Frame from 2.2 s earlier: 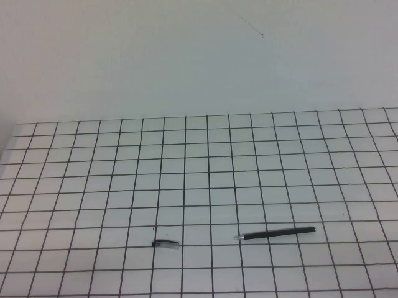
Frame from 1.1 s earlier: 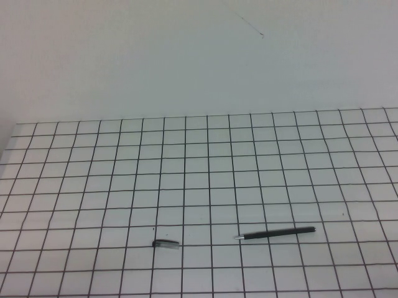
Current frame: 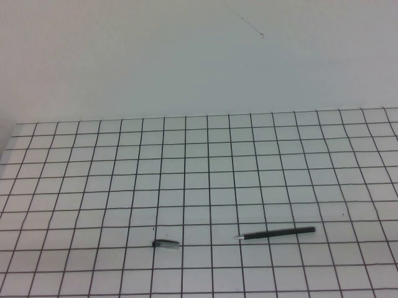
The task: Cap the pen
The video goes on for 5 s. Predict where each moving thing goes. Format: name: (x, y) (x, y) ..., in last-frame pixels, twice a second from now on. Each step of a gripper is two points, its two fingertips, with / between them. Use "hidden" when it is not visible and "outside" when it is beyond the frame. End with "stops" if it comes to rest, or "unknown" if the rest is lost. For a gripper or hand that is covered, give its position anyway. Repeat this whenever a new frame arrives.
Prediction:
translucent pen cap with black clip: (166, 244) (166, 244) (166, 244) (166, 244) (166, 244) (166, 244) (166, 244) (166, 242) (165, 237) (165, 233) (160, 209)
robot's left gripper: outside outside outside outside outside/(25, 145) (92, 160)/(101, 167) (163, 201)/(165, 205) (168, 206)/(167, 226) (173, 217)/(172, 234) (172, 216)/(172, 216) (170, 191)/(170, 191)
robot's right gripper: outside outside outside outside outside outside outside outside outside outside (391, 188)/(395, 183)

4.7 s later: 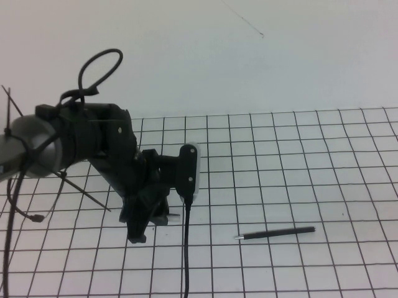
black pen: (275, 233) (275, 233) (275, 233) (275, 233) (275, 233) (275, 233) (275, 230) (281, 171) (290, 217) (248, 257) (205, 296)
translucent pen cap with black clip: (167, 218) (156, 204) (148, 201) (145, 205) (142, 210) (142, 208) (150, 169) (157, 127) (160, 112) (149, 187) (137, 262)
robot's left gripper: (173, 198)/(173, 198) (161, 184)/(161, 184) (153, 180)/(153, 180) (149, 181)/(149, 181) (145, 188)/(145, 189) (144, 187)/(144, 193) (161, 155)/(161, 155) (164, 97)/(164, 97) (155, 85)/(155, 85) (111, 130)/(111, 130) (119, 238)/(119, 238)
robot's right gripper: outside (329, 189)/(335, 175) (305, 210)/(305, 189) (295, 221)/(294, 199) (288, 224)/(286, 204) (288, 226)/(286, 212) (284, 226)/(284, 226) (300, 191)/(300, 191) (303, 249)/(303, 249) outside outside

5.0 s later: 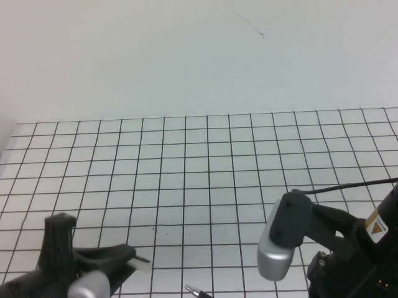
black pen: (205, 296) (196, 296) (198, 292) (190, 293) (182, 294) (174, 296) (166, 296) (158, 296) (154, 296) (155, 296) (157, 297)
translucent pen cap with black clip: (137, 262) (134, 256) (136, 261) (137, 266) (138, 270) (139, 274) (139, 280) (138, 285) (137, 288) (142, 290) (148, 295)
robot's left gripper: (119, 238)/(119, 238) (115, 232)/(115, 232) (117, 238)/(117, 238) (117, 238)/(117, 238) (117, 238)/(117, 238) (120, 251)/(120, 251) (120, 253)/(120, 253) (121, 262)/(121, 262) (122, 266)/(122, 266) (135, 287)/(135, 287) (140, 290)/(140, 290)
robot's right gripper: outside outside outside outside outside outside outside outside outside outside (172, 292)/(172, 292)

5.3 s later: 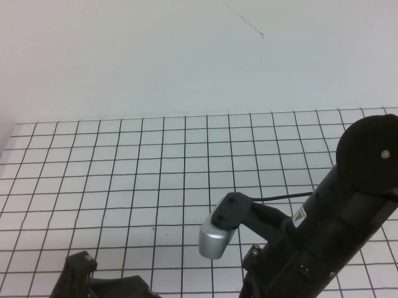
black pen: (157, 297) (197, 261) (237, 226) (269, 200) (270, 212) stops
translucent pen cap with black clip: (147, 294) (186, 250) (226, 206) (258, 174) (262, 186) stops
robot's left gripper: (140, 293)/(140, 293) (141, 287)/outside (134, 254)/(137, 269) (20, 182)/(20, 182) outside outside outside stops
robot's right gripper: (169, 286)/(169, 286) (173, 293)/(173, 293) (214, 247)/(215, 247) (261, 216)/(262, 216) (252, 203)/(263, 202) (314, 84)/(314, 84) outside outside outside outside outside

